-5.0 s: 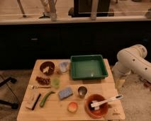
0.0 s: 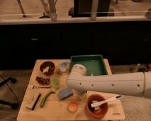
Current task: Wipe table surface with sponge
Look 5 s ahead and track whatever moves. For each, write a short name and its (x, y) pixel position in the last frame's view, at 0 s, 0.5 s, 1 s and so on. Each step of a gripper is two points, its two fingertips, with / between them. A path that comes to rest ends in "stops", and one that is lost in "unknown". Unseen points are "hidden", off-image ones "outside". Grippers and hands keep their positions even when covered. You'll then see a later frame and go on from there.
robot's right gripper: (85, 102)/(76, 86) (79, 97)/(75, 90) (73, 93)/(72, 92) (72, 96)/(67, 88) (70, 99)/(60, 85) (70, 100)/(61, 86) (69, 99)/(60, 85) (68, 99)/(61, 85) (68, 100)/(61, 87) (68, 100)/(62, 87) (66, 96)/(64, 91)

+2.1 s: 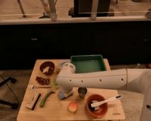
blue sponge: (66, 93) (66, 93) (66, 93) (66, 93) (66, 93) (66, 94) (66, 94) (65, 95) (64, 96) (62, 98) (61, 99)
robot's right gripper: (70, 99)/(59, 86) (70, 100)/(61, 86) (69, 98)/(60, 84) (68, 99)/(61, 85) (68, 100)/(61, 87) (68, 99)/(62, 88) (66, 96)/(64, 92) (64, 94)/(64, 93) (63, 94)/(62, 93) (61, 96)/(61, 95) (60, 97)/(59, 96)

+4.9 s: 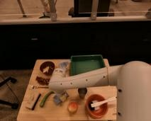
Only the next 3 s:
blue sponge: (61, 98) (60, 100) (65, 100) (64, 95) (60, 99) (62, 99) (66, 98)
robot's right gripper: (60, 97)/(60, 96) (59, 99)/(59, 98) (64, 99)/(63, 98) (64, 93)/(64, 93) (59, 97)/(58, 96) (64, 102)/(63, 101) (66, 97)/(65, 97)

